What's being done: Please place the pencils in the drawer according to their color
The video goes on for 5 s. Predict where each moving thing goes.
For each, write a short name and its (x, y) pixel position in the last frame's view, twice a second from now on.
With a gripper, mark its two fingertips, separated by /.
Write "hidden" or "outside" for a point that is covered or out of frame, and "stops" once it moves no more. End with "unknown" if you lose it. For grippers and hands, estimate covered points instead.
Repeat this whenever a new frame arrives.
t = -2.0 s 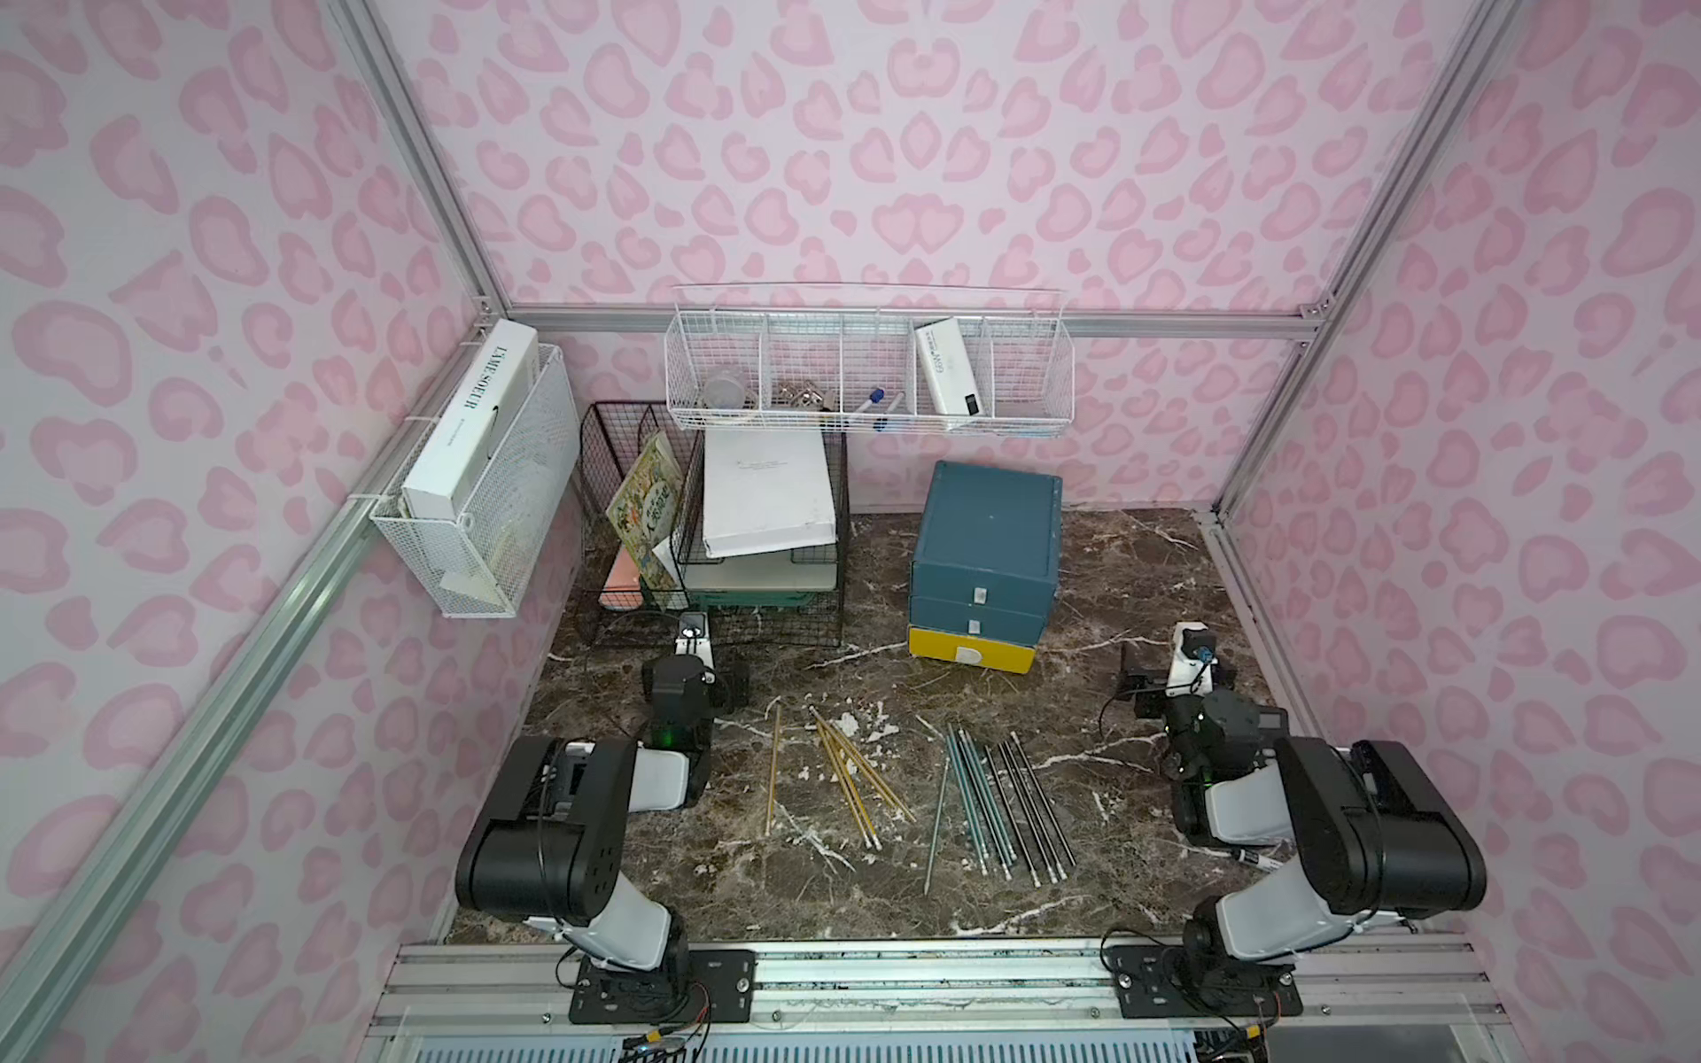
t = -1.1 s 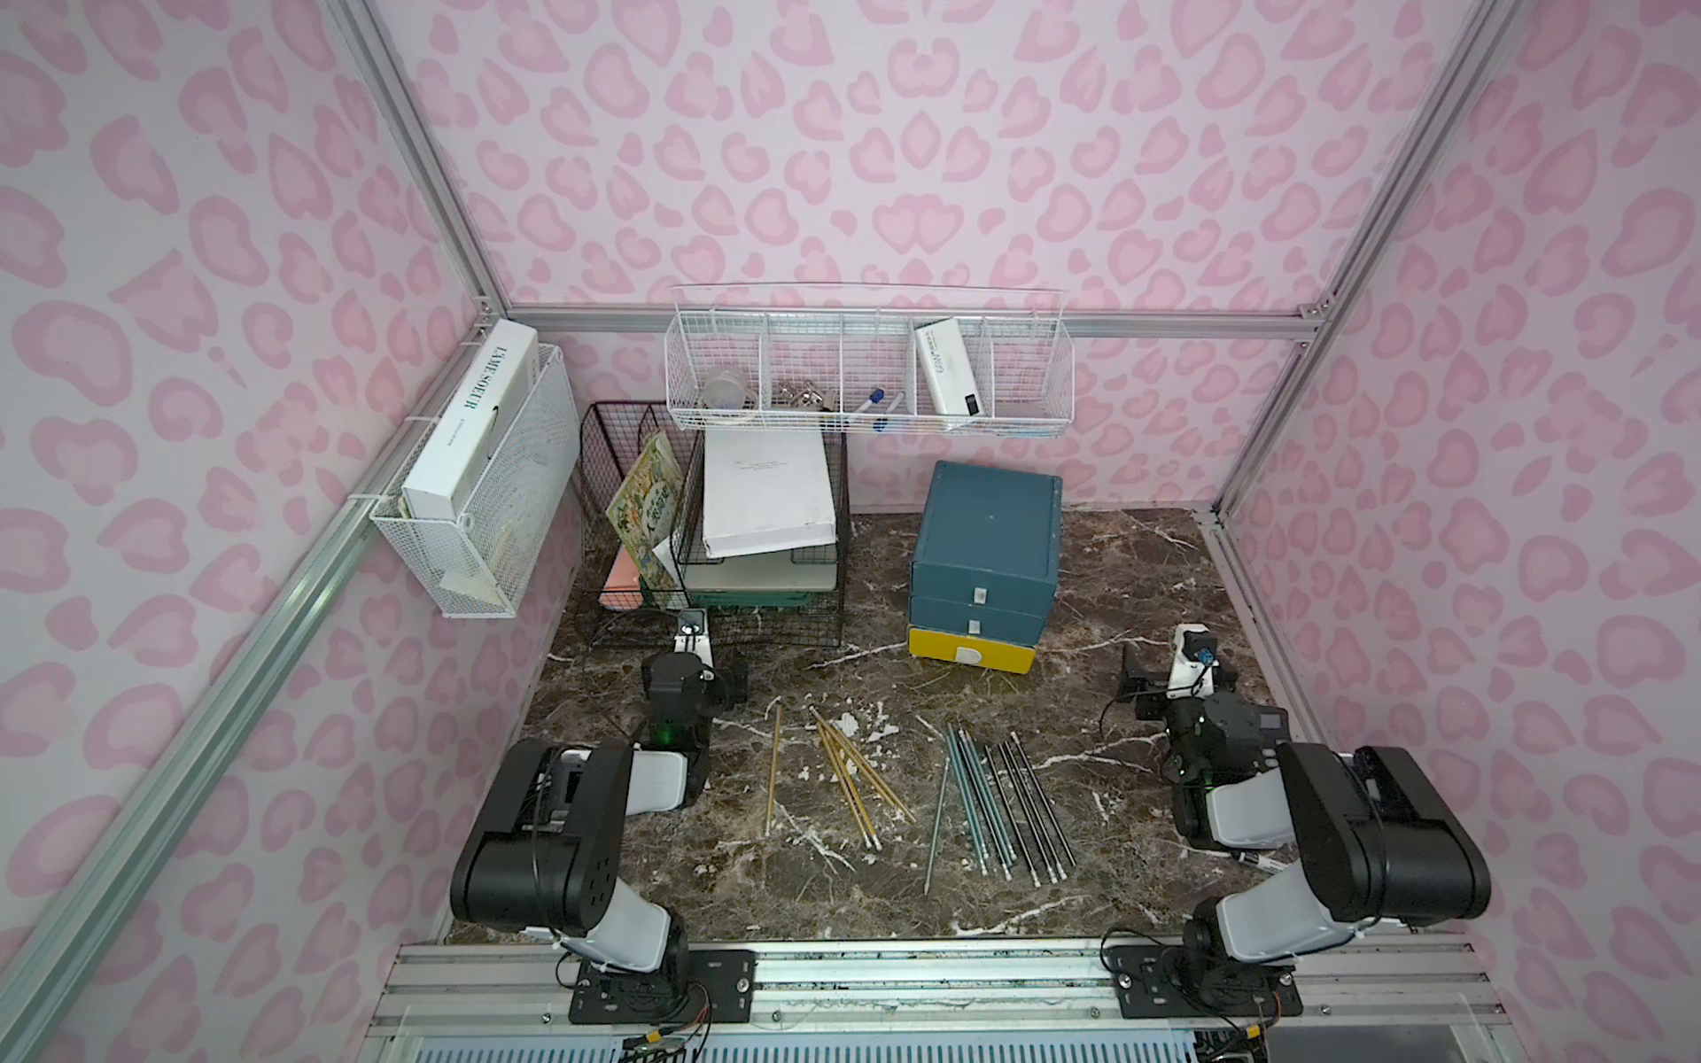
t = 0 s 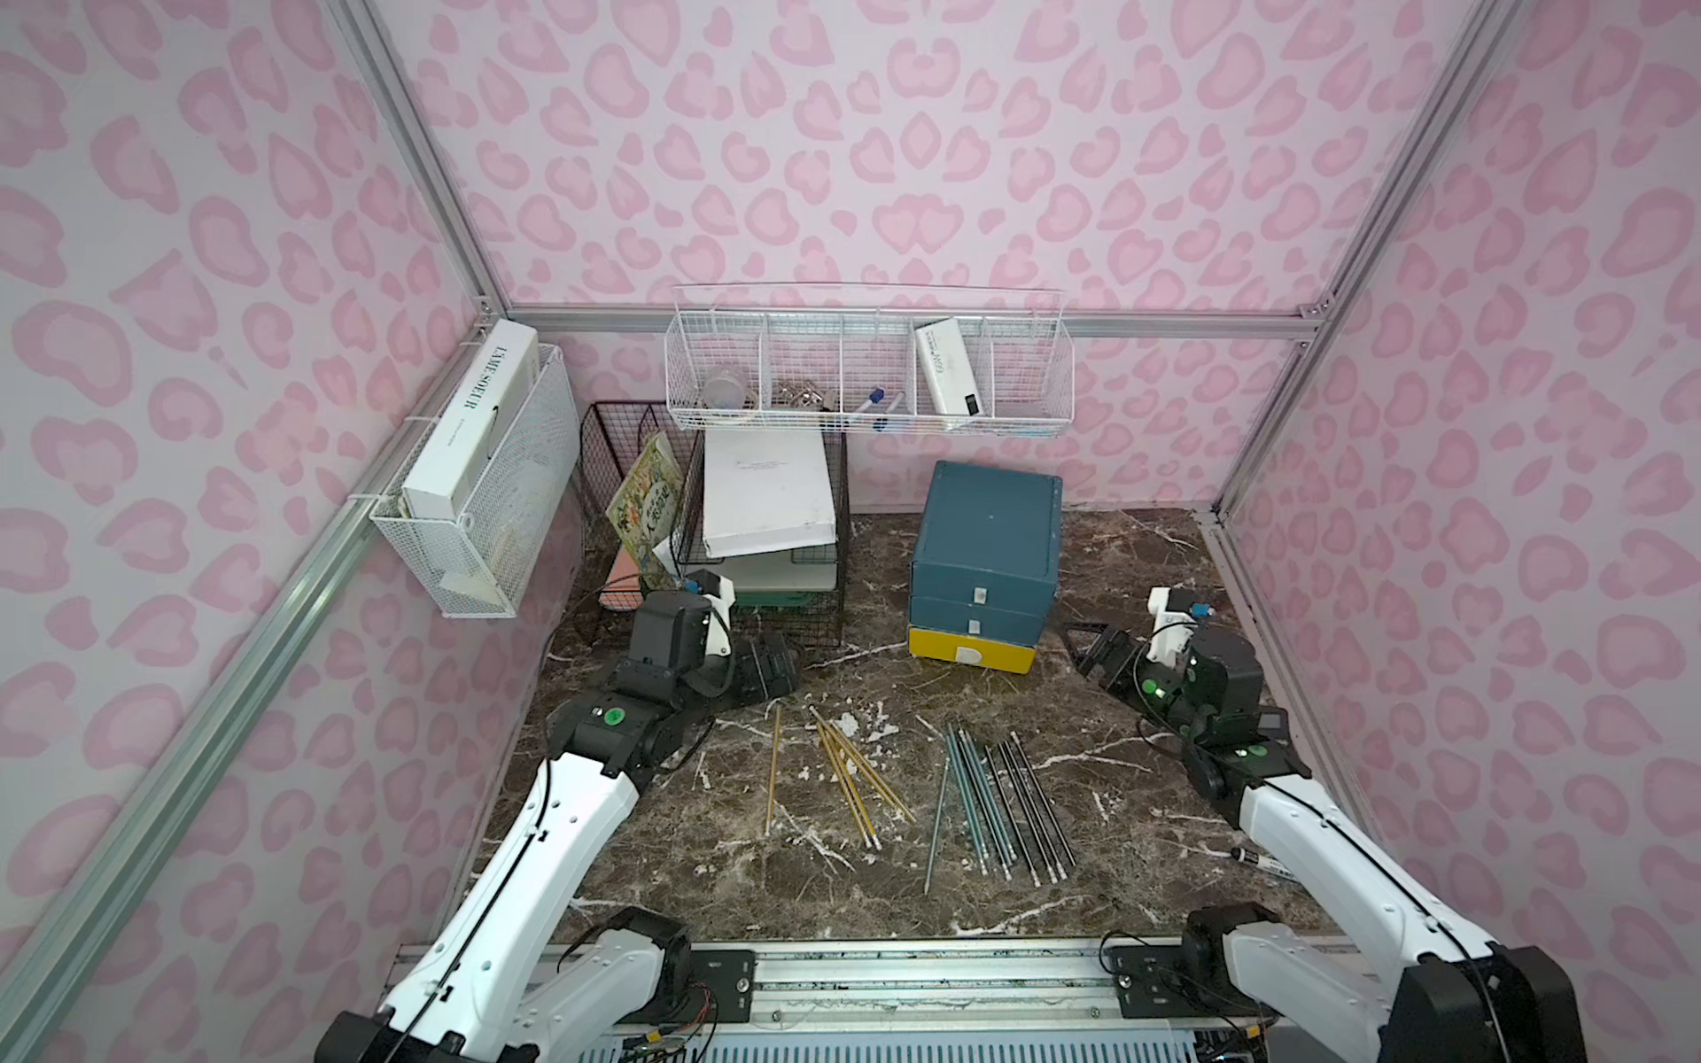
left gripper: (789, 638)/(795, 680) (893, 606)/(896, 648) (906, 588)/(907, 633) (909, 589)/(909, 634) (898, 598)/(898, 644) (889, 609)/(887, 654) (885, 615)/(883, 660) (882, 619)/(880, 664) (887, 618)/(884, 662) (891, 617)/(888, 660) (917, 622)/(908, 661)
right gripper: (1060, 627)/(1079, 670) (1010, 609)/(1031, 654) (977, 602)/(994, 638) (974, 594)/(986, 618) (969, 605)/(980, 625) (961, 628)/(974, 648) (958, 637)/(973, 662) (957, 643)/(973, 672) (965, 638)/(982, 672) (973, 633)/(991, 672) (1006, 621)/(1024, 667)

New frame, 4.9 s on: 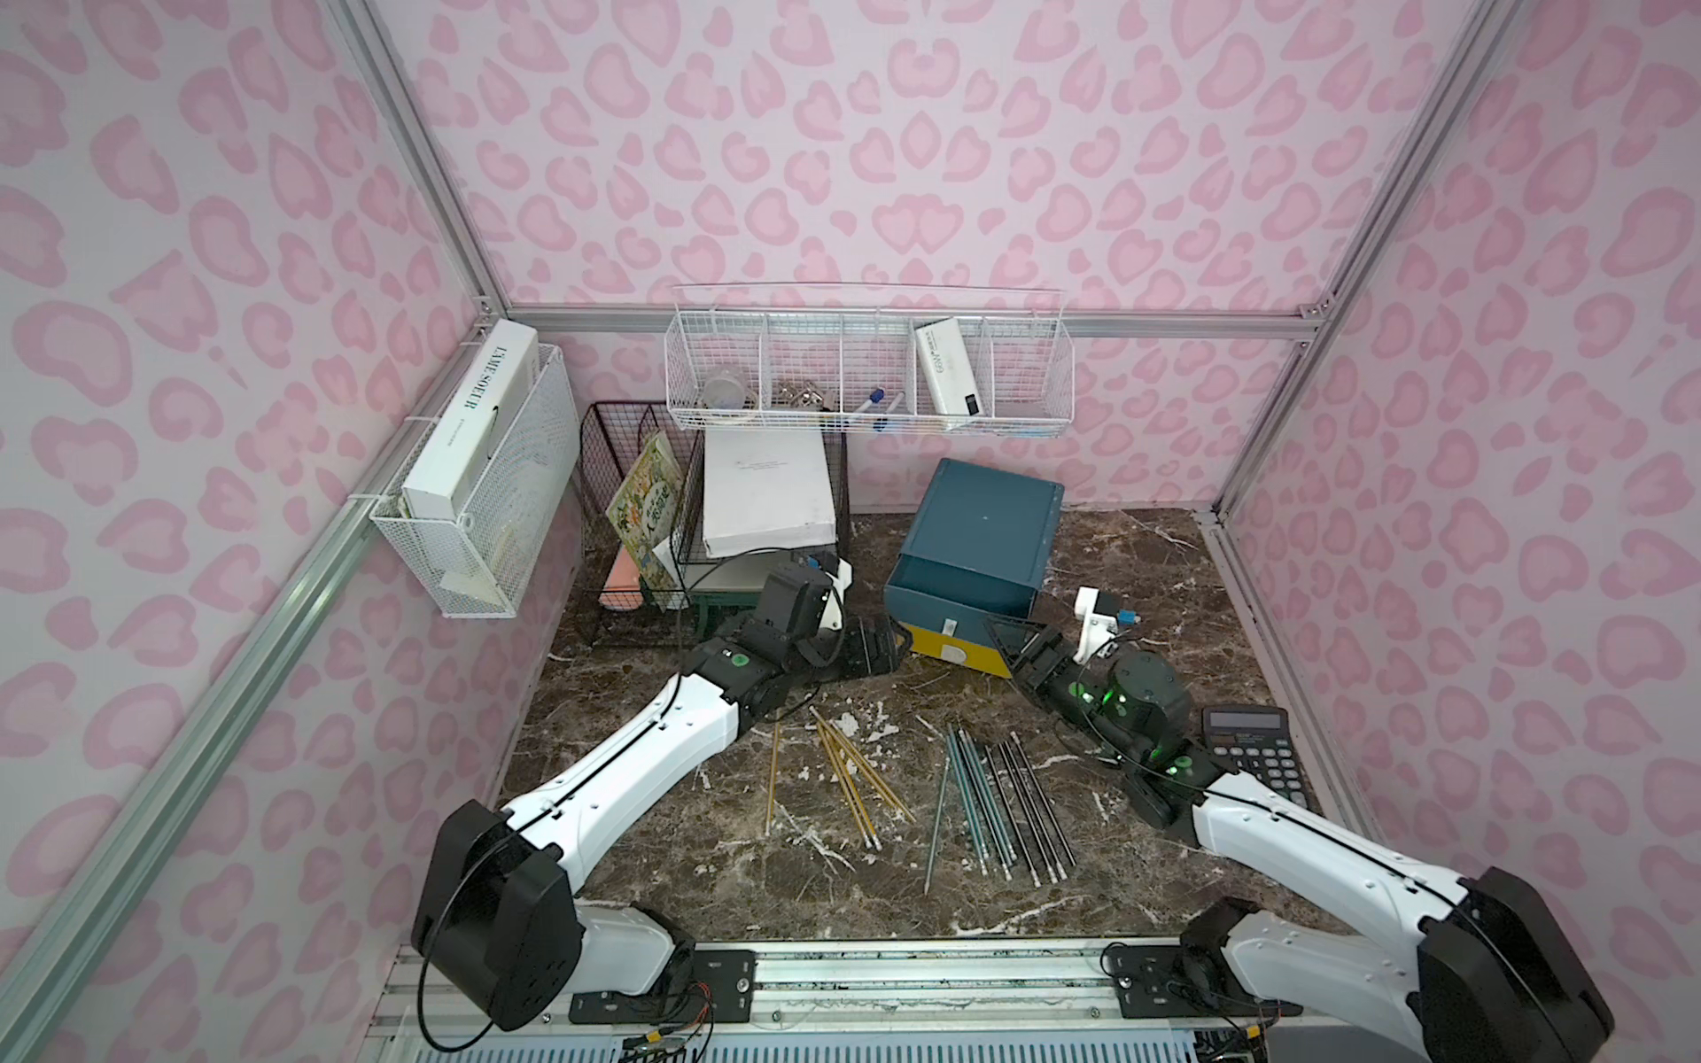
left gripper: (906, 625)/(898, 664) (960, 614)/(949, 646) (965, 614)/(954, 646) (957, 621)/(948, 642) (952, 627)/(944, 640) (938, 646)/(933, 656) (936, 654)/(930, 664) (940, 649)/(930, 684) (926, 723)/(911, 769) (973, 790)/(953, 836) (984, 803)/(963, 845)
right gripper: (991, 622)/(1010, 667) (1066, 617)/(1082, 667) (1074, 622)/(1090, 670) (1074, 626)/(1090, 673) (1074, 630)/(1092, 678) (1074, 632)/(1092, 680) (1074, 635)/(1092, 683) (1072, 640)/(1090, 687) (1073, 660)/(1094, 705) (1076, 679)/(1097, 722) (1076, 680)/(1098, 722)

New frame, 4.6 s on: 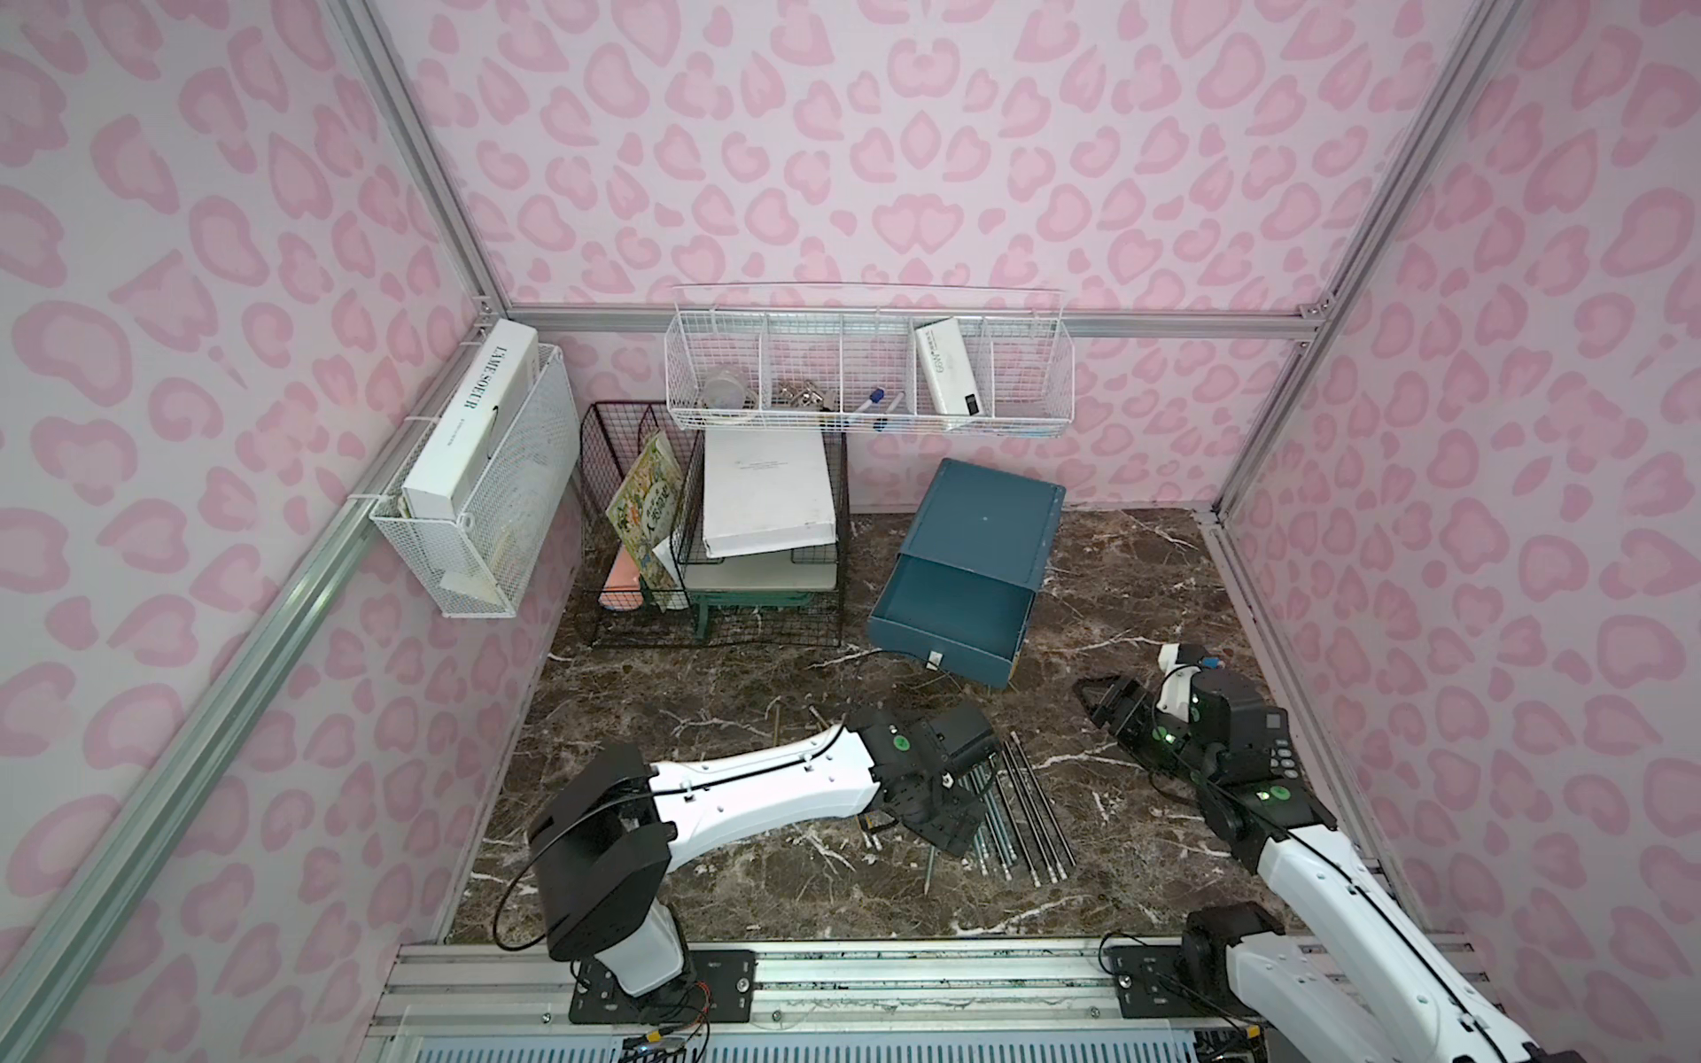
teal pencil: (938, 813) (938, 813) (938, 813) (938, 813) (938, 813) (937, 822) (928, 827) (910, 817) (934, 730) (965, 601) (970, 603)
teal pencil: (967, 803) (967, 803) (967, 803) (967, 803) (967, 803) (991, 841) stops
left gripper: (986, 803)/(965, 848) (983, 803)/(962, 845) (980, 803)/(959, 842) (977, 804)/(956, 839) (969, 809)/(952, 838) (958, 817)/(945, 835) (944, 824)/(934, 839) (916, 824)/(908, 838) (935, 744)/(933, 755) (975, 617)/(981, 625) (981, 614)/(986, 622)
right gripper: (1076, 683)/(1098, 725) (1076, 679)/(1098, 722) (1076, 675)/(1098, 718) (1076, 672)/(1098, 714) (1076, 668)/(1098, 711) (1076, 664)/(1097, 707) (1073, 664)/(1095, 706) (1070, 660)/(1092, 703) (1069, 653)/(1090, 695) stops

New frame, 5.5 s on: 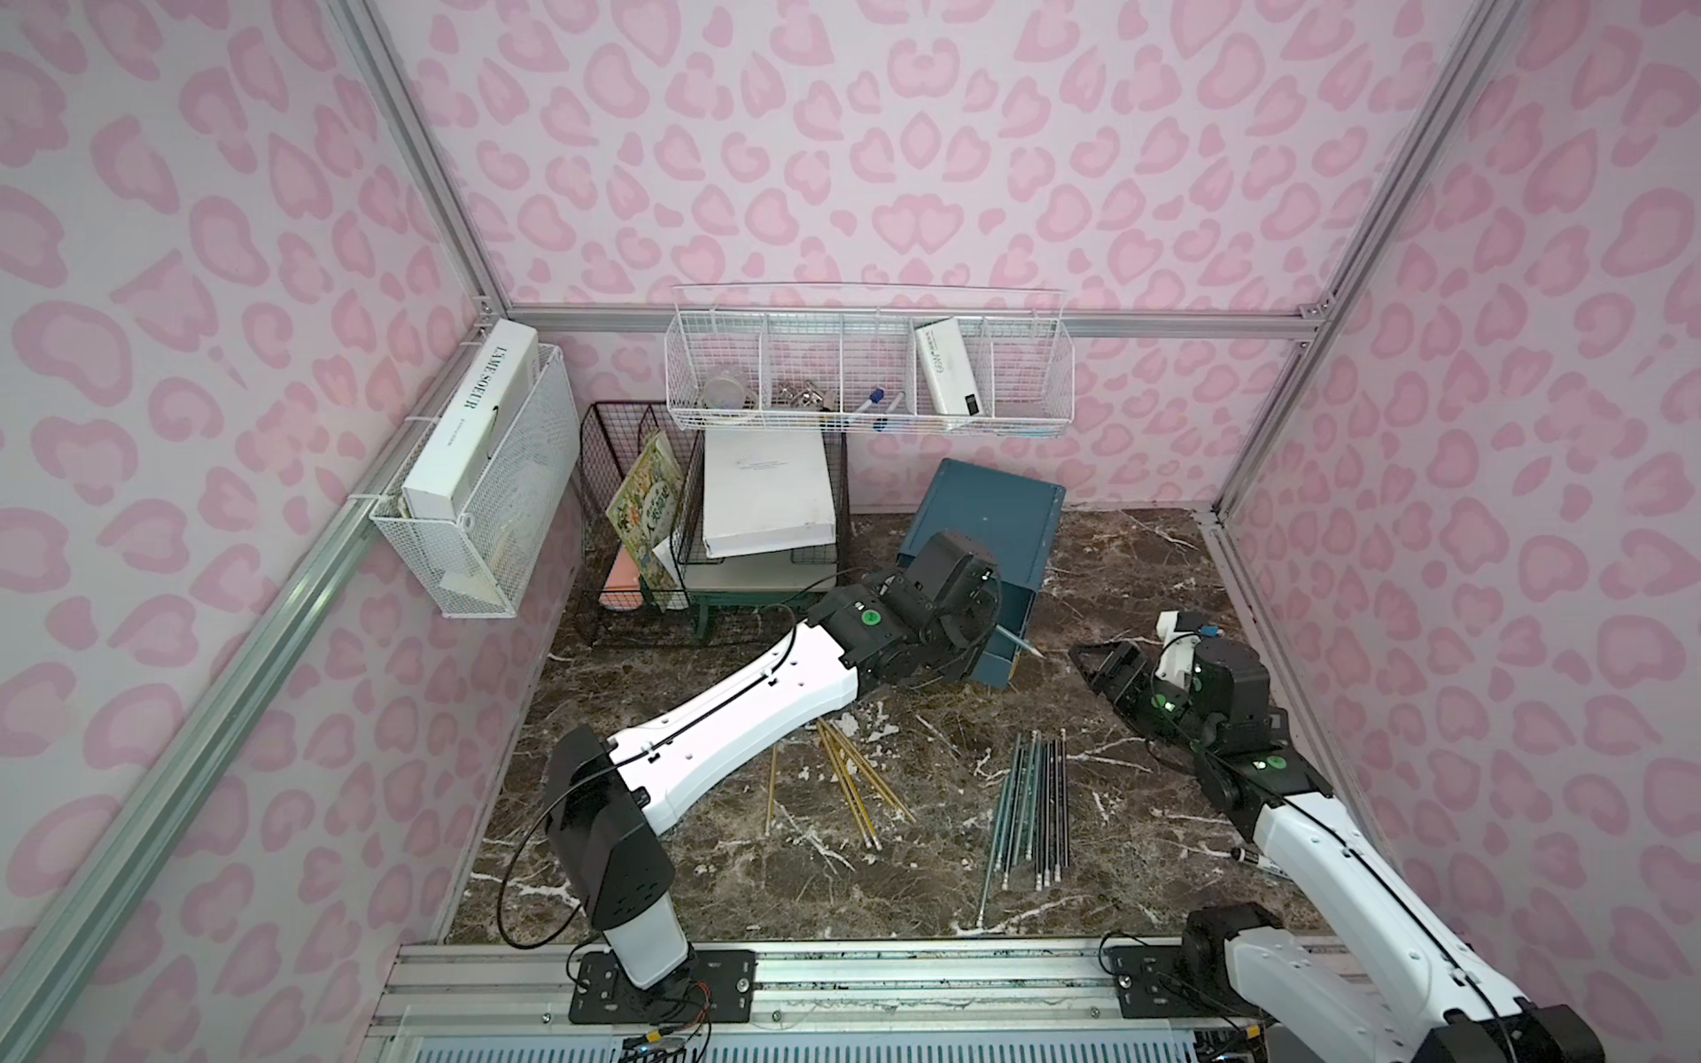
left gripper: (973, 614)/(978, 622) (967, 612)/(973, 620) (959, 606)/(964, 614) (958, 600)/(958, 613) (987, 575)/(947, 625) (997, 561)/(955, 607) (1004, 554)/(967, 595) (1011, 695)/(976, 748) (1030, 814)/(990, 866) (1038, 862)/(998, 912) (1037, 872)/(1001, 920)
right gripper: (1071, 648)/(1092, 691) (1071, 648)/(1092, 691) (1074, 649)/(1093, 691) (1076, 651)/(1095, 694) (1076, 651)/(1095, 694) (1074, 651)/(1095, 694) (1074, 653)/(1093, 696) (1069, 669)/(1090, 709) (1074, 685)/(1097, 725) (1079, 692)/(1103, 733) (1084, 693)/(1107, 736)

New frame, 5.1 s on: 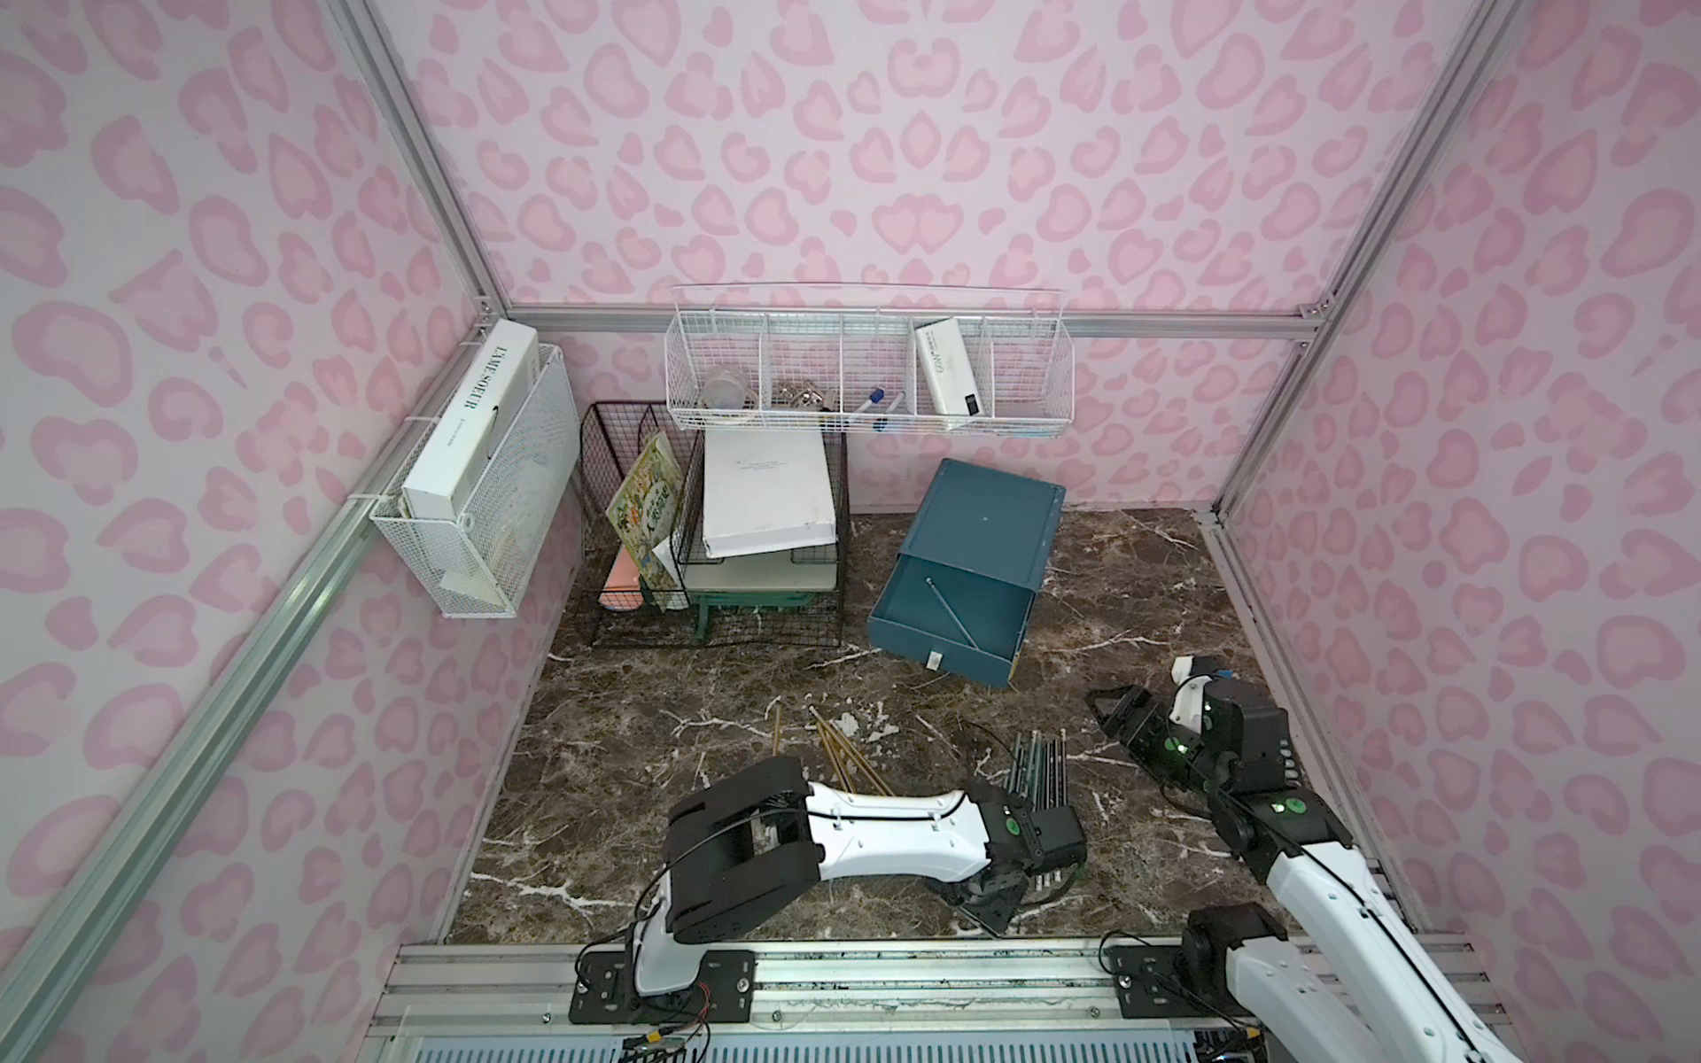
teal pencil: hidden hidden hidden hidden (1015, 816) (1034, 748) (1029, 615) (1018, 569) hidden (983, 622) (974, 619)
left gripper: (1037, 874)/(1002, 922) (1024, 864)/(993, 906) (1018, 853)/(991, 893) (1011, 844)/(996, 873) (1010, 840)/(999, 860) (1025, 780)/(1020, 795) (1034, 655)/(1035, 667) (1039, 619)/(1042, 629) (1021, 648)/(1026, 656) (1012, 651)/(1018, 659) (1002, 641)/(1008, 649)
right gripper: (1084, 694)/(1108, 736) (1088, 693)/(1108, 735) (1090, 691)/(1108, 733) (1090, 691)/(1108, 733) (1088, 685)/(1106, 727) (1087, 668)/(1106, 710) (1088, 645)/(1106, 687) (1089, 627)/(1106, 669) stops

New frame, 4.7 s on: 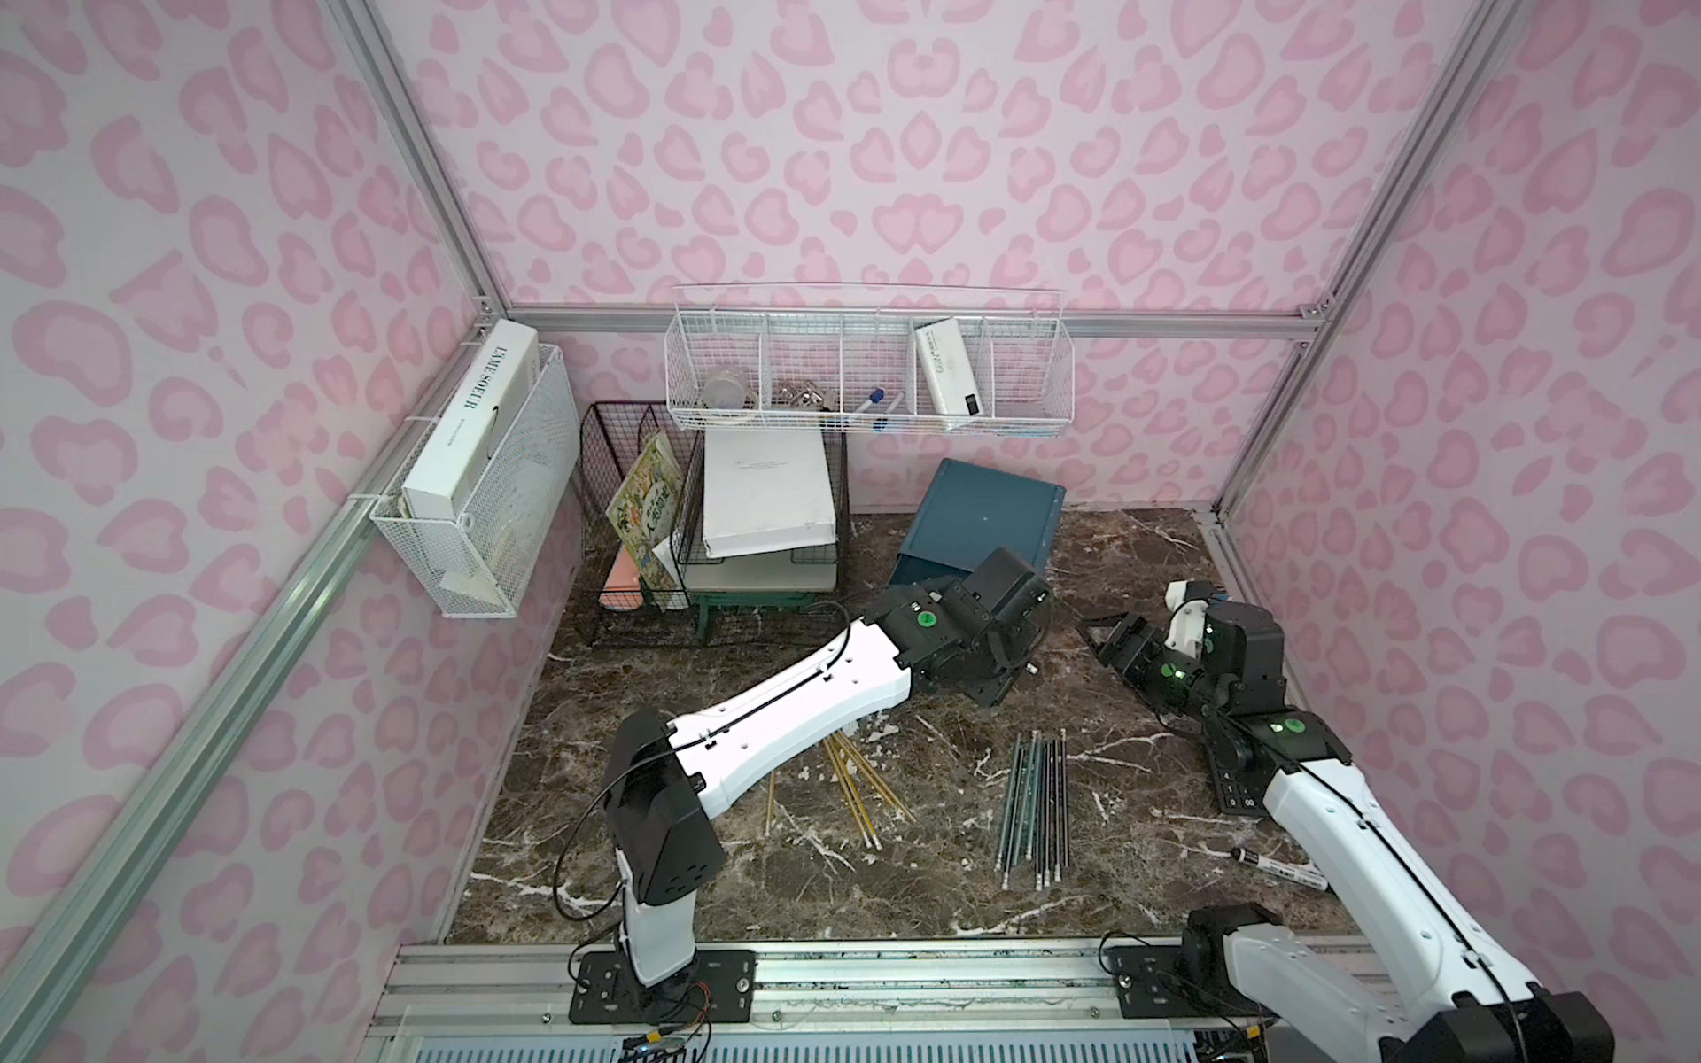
teal pencil: (981, 625) (970, 615) (961, 613) hidden hidden hidden (936, 627) stops
left gripper: (1010, 651)/(1015, 659) (997, 635)/(1003, 643) (989, 626)/(991, 637) (1009, 600)/(985, 634) (1027, 589)/(987, 635) (1013, 651)/(984, 696) (1005, 750)/(982, 801) (1031, 804)/(1004, 852) (1043, 813)/(1016, 857) stops
right gripper: (1079, 622)/(1100, 664) (1077, 624)/(1099, 666) (1078, 629)/(1099, 670) (1082, 634)/(1102, 675) (1083, 649)/(1103, 690) (1083, 672)/(1104, 713) (1083, 691)/(1105, 733) (1079, 708)/(1103, 750) (1081, 719)/(1103, 762) stops

